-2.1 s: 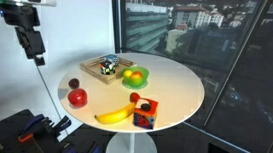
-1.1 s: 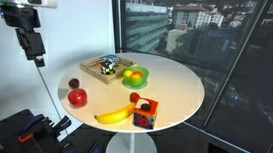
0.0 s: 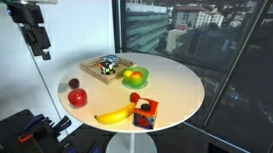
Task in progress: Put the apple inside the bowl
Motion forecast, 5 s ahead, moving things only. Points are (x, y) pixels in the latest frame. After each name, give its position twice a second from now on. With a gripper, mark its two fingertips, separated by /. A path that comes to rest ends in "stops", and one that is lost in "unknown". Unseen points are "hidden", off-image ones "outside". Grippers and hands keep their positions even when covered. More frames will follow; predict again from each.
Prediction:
gripper: (46, 61)/(38, 57) (56, 65)/(50, 61) (64, 71)/(57, 65) (64, 73)/(57, 67) (68, 80)/(61, 74) (74, 85)/(67, 78) (78, 89)/(72, 83) (83, 92)/(75, 86) (83, 99)/(75, 92) stops

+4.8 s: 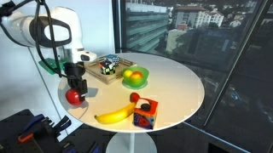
red apple: (75, 96) (84, 87) (95, 78) (109, 70) (123, 65) (132, 64) (140, 64) (144, 70) stops
gripper: (82, 101)/(75, 95) (89, 92)/(82, 87) (101, 82)/(95, 77) (115, 74)/(108, 70) (130, 67)/(123, 64) (140, 66)/(134, 63) (145, 66)/(140, 63) (144, 71)/(138, 67) (140, 68)/(134, 65) (132, 60)/(125, 58) (117, 53)/(109, 52)

